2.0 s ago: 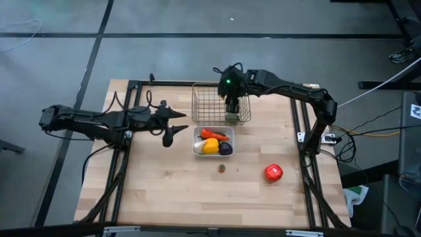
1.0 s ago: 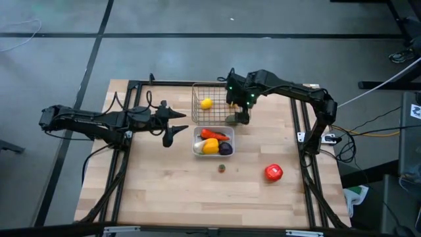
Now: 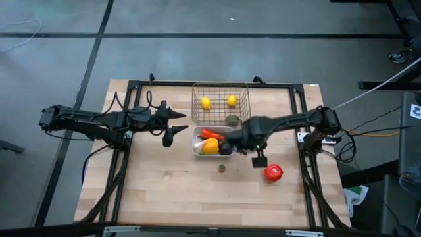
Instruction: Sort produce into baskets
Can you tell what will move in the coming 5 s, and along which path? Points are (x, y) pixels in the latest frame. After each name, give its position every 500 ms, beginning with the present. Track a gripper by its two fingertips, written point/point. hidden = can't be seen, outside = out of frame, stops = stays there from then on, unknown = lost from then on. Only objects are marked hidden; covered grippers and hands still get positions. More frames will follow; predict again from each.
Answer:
red tomato: (274, 172) hidden hidden hidden hidden hidden hidden hidden hidden (227, 98) (224, 105)
robot's right gripper: (260, 161)/(258, 144) (281, 173)/(277, 155) (281, 182)/(273, 166) (279, 182)/(272, 166) (275, 185)/(268, 168) (275, 184)/(269, 170) (274, 183)/(269, 170) (254, 163)/(250, 150) (230, 123)/(230, 109) (227, 105)/(229, 91) (224, 106)/(226, 90)

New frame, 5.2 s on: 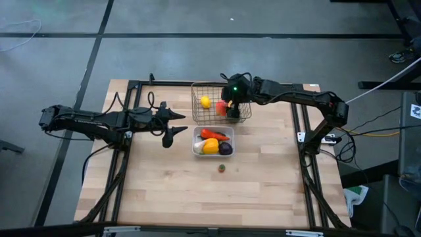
robot's left gripper: (186, 117)/(187, 127) (177, 112)/(178, 123) (167, 115)/(168, 126) (164, 118)/(165, 128) (165, 123)/(165, 133) (166, 124)/(166, 135) stops
robot's right gripper: (224, 106)/(226, 89) (223, 107)/(226, 91) (223, 135)/(226, 118) (223, 161)/(232, 148) (220, 172)/(234, 164) (217, 175)/(232, 169) (215, 173)/(229, 168) (216, 170)/(231, 167) (214, 170)/(229, 168) (217, 169)/(226, 168) (219, 169)/(224, 168)

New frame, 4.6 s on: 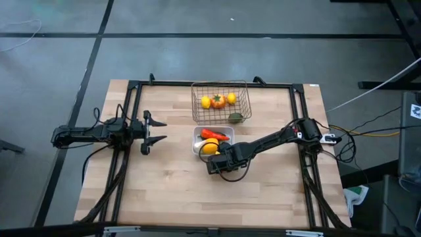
small strawberry: hidden hidden hidden hidden (212, 102) (201, 109) stops
robot's right gripper: (218, 169)/(225, 168) (219, 169)/(224, 168) (222, 162)/(227, 160) (220, 122)/(225, 119) (226, 105)/(231, 101) (227, 109)/(235, 103) (236, 95)/(243, 87) (249, 98)/(252, 95) (263, 116)/(263, 116) (267, 125)/(267, 125) (262, 127)/(262, 127)

